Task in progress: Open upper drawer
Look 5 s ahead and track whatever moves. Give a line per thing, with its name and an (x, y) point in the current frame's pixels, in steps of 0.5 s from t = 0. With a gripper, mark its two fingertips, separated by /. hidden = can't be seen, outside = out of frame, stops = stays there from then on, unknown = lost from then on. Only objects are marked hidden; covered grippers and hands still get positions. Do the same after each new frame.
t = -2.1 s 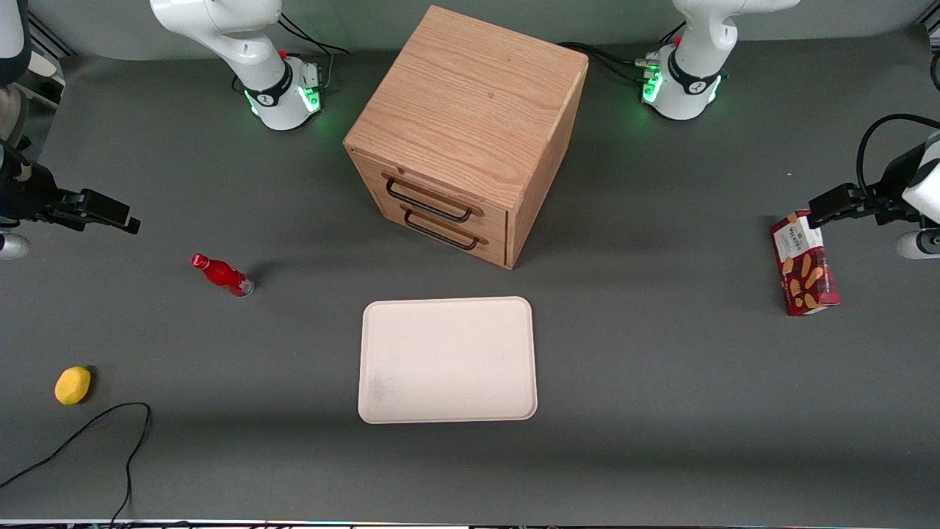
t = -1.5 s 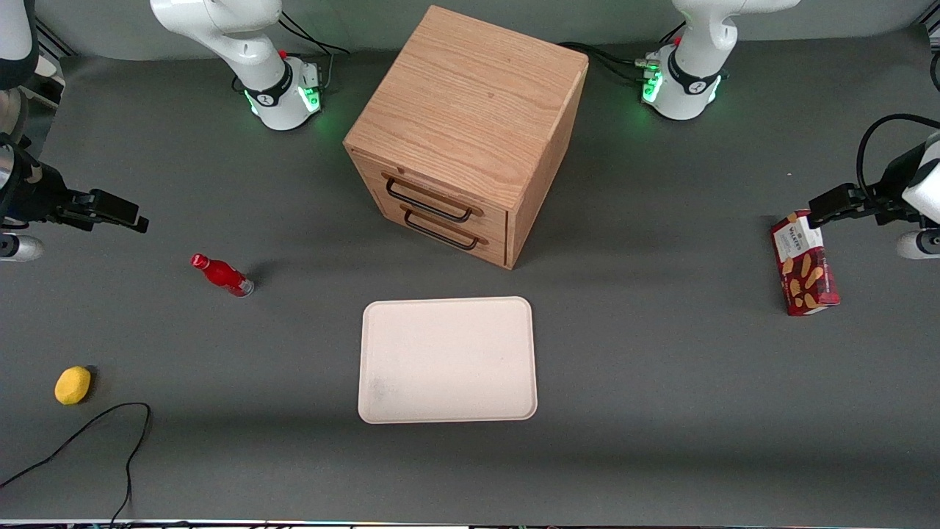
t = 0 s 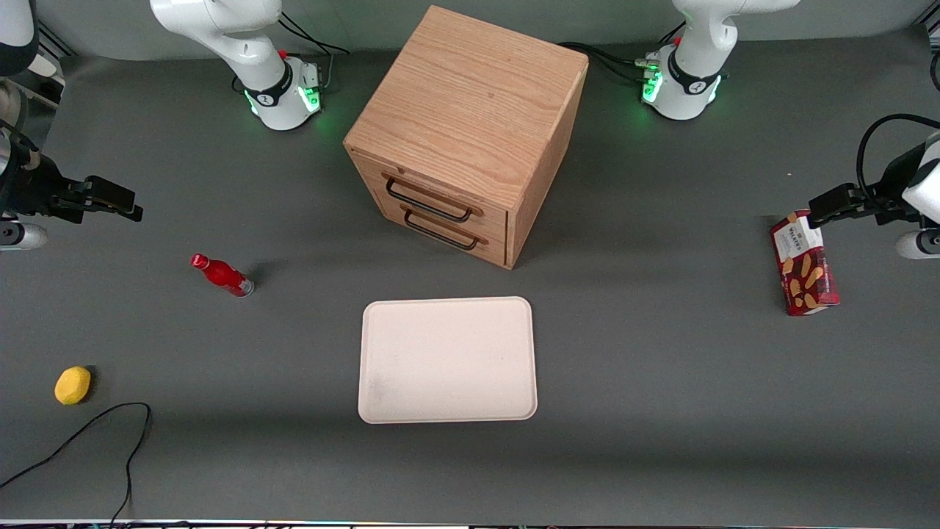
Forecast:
gripper: (85, 218)/(139, 216) (134, 240)/(190, 228) (236, 277)/(285, 253) (304, 277)/(340, 239) (318, 253)/(346, 210) (340, 244)/(365, 201) (382, 244)/(405, 202) (400, 241)/(420, 199) (406, 240)/(424, 198) stops

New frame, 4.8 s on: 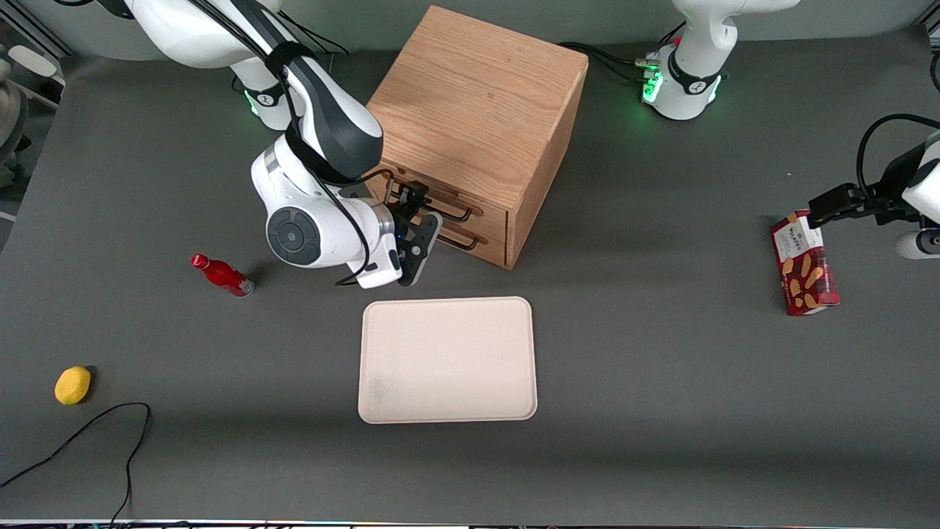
wooden upper drawer with black handle: (455, 144) (455, 144) (455, 144) (453, 150) (451, 153) (447, 161) (441, 171) (436, 181) (433, 185) (430, 191) (427, 197)
gripper: (409, 242)/(426, 201) (413, 241)/(430, 200) (411, 245)/(428, 204) (409, 254)/(427, 213) (405, 259)/(424, 218) (399, 266)/(419, 226) (394, 277)/(415, 237) (387, 290)/(409, 249) (383, 294)/(404, 254) (379, 301)/(401, 261) (375, 309)/(397, 269)

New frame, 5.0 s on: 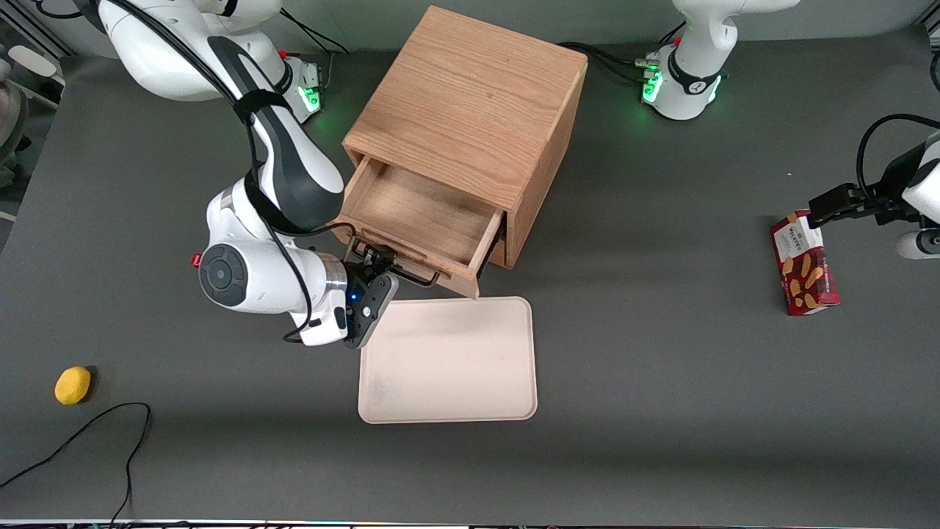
wooden upper drawer with black handle: (427, 197) (425, 202) (422, 208) (419, 215) (415, 221) (412, 228) (409, 235) (406, 241) (403, 246) (400, 251) (399, 253)
gripper: (375, 309)/(398, 268) (370, 316)/(393, 276) (367, 322)/(390, 281) (363, 331)/(386, 291) (357, 338)/(381, 297) (349, 346)/(374, 306) (350, 356)/(376, 316) (350, 362)/(376, 322) (339, 372)/(366, 331) (333, 378)/(361, 337) (333, 380)/(361, 340)

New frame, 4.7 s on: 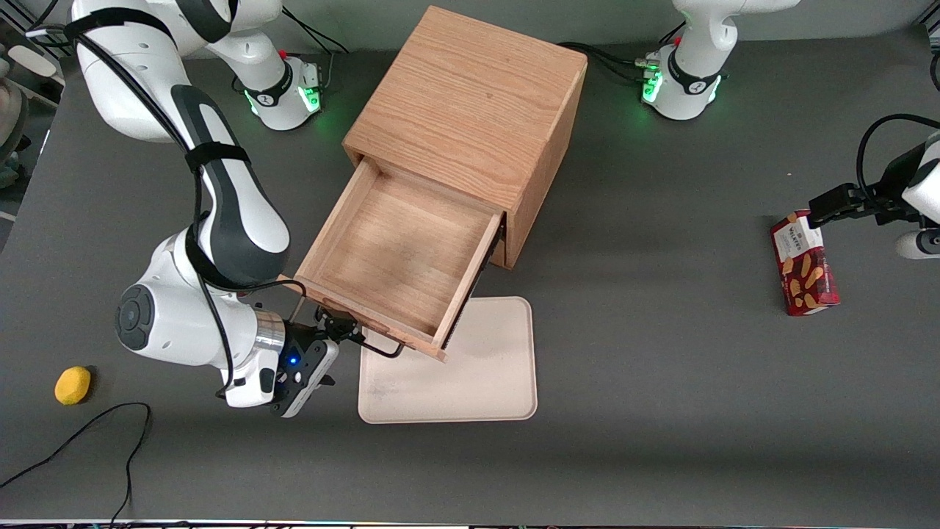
gripper: (332, 379)/(361, 339) (333, 381)/(361, 341) (331, 383)/(359, 342) (330, 383)/(358, 342) (313, 382)/(341, 338) (285, 353)/(311, 307) (212, 288)/(244, 245) (155, 219)/(197, 182) (145, 173)/(194, 146) (136, 169)/(188, 157) (121, 173)/(175, 173)

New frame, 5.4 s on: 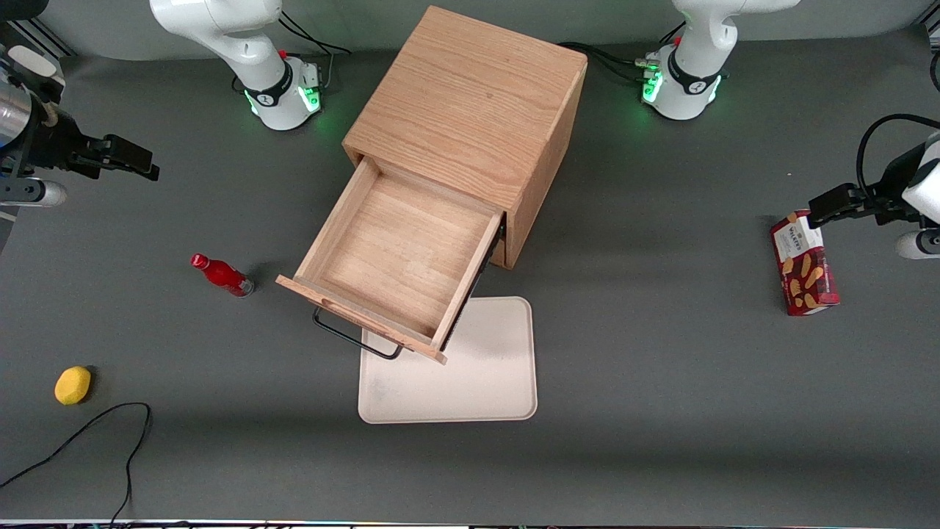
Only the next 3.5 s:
gripper: (102, 173)/(156, 175) (61, 175)/(115, 176) (56, 184)/(110, 186) (59, 185)/(112, 184) (54, 197)/(109, 195) stops

